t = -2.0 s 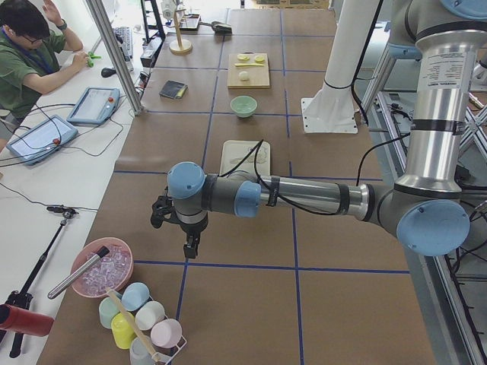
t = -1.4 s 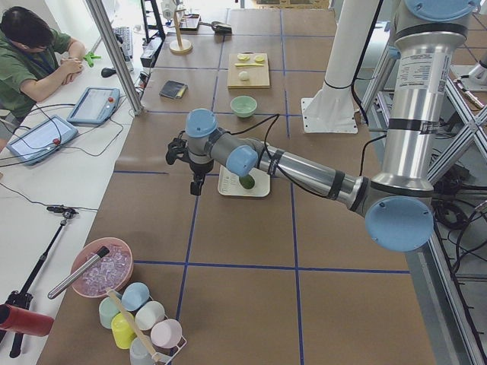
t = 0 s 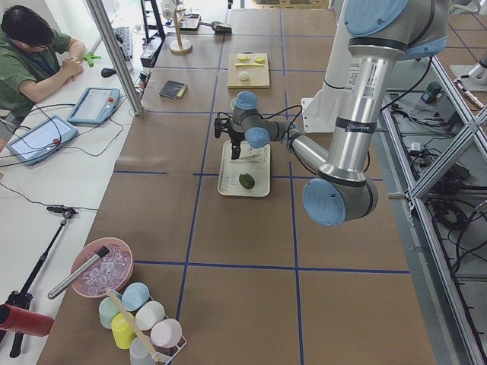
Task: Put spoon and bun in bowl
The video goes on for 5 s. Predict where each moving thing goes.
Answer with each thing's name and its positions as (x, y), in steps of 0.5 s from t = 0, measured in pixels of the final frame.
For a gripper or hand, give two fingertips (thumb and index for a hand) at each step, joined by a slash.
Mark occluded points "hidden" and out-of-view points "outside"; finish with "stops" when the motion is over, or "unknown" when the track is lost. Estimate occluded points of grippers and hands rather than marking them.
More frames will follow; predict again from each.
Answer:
white spoon: (249, 158) (249, 158) (249, 158) (249, 157) (244, 145) (239, 132) (235, 121) (235, 118) (234, 115) (235, 112) (235, 109)
human hand on the right: (69, 73)/(66, 81) (69, 68)/(66, 76) (69, 65)/(66, 71) stops
robot's left gripper: (235, 160)/(235, 146) (239, 164)/(239, 152) (240, 164)/(240, 155) (241, 161)/(240, 158) (239, 151)/(239, 148) (230, 134)/(230, 131) (229, 121)/(228, 118) (228, 119)/(227, 116) (228, 119)/(227, 116) (228, 120)/(227, 117) (227, 115)/(226, 112)
robot's right gripper: (230, 10)/(231, 5) (230, 11)/(232, 7) (230, 12)/(232, 8) (231, 13)/(232, 9) (232, 19)/(233, 15) (233, 39)/(235, 34) (236, 59)/(239, 53) (244, 74)/(245, 67) (244, 76)/(246, 69) (242, 78)/(243, 71) (241, 76)/(241, 74)

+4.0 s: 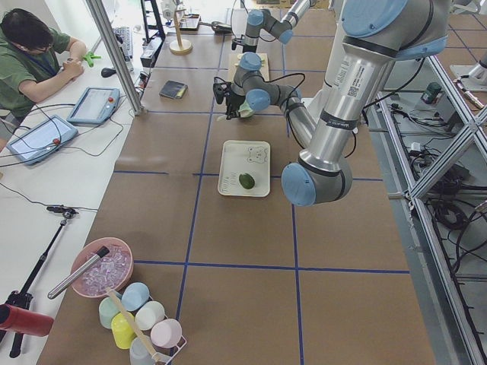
white spoon: (234, 115) (235, 112) (235, 109) (236, 107) (238, 106) (239, 107) (239, 109) (238, 109) hidden hidden hidden
robot's left gripper: (228, 119)/(227, 116) (228, 120)/(227, 117) (227, 116)/(226, 113) (232, 107)/(231, 104) (236, 105)/(234, 102) (237, 106)/(234, 100) (234, 110)/(229, 95) (222, 120)/(220, 104) (207, 140)/(209, 125) (194, 153)/(197, 138) (181, 171)/(188, 155)
robot's right gripper: (244, 76)/(246, 69) (243, 77)/(244, 71) (241, 76)/(241, 74) (238, 70)/(239, 69) (237, 66)/(237, 66) (237, 66)/(237, 65) (234, 67)/(234, 66) (236, 78)/(236, 78) (238, 92)/(239, 92) (242, 97)/(243, 94) (243, 96)/(245, 91)

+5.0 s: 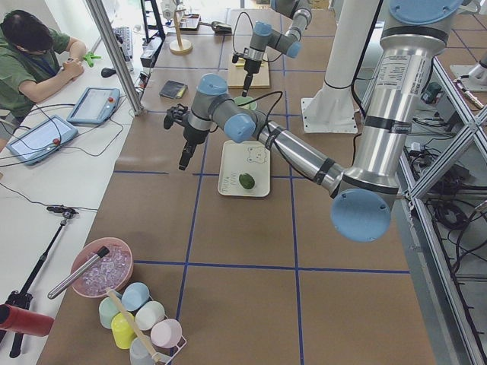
white round bun: (244, 96) (244, 99) (244, 103) stops
robot's left gripper: (182, 169)/(189, 153) (174, 202)/(184, 183) (185, 240)/(195, 217) (204, 257)/(212, 231) (208, 261)/(215, 234) stops
robot's right gripper: (243, 96)/(245, 91) (239, 86)/(241, 80) (233, 63)/(234, 55) (228, 40)/(228, 33) (230, 22)/(229, 17) (232, 10)/(231, 5) (237, 6)/(236, 1) stops

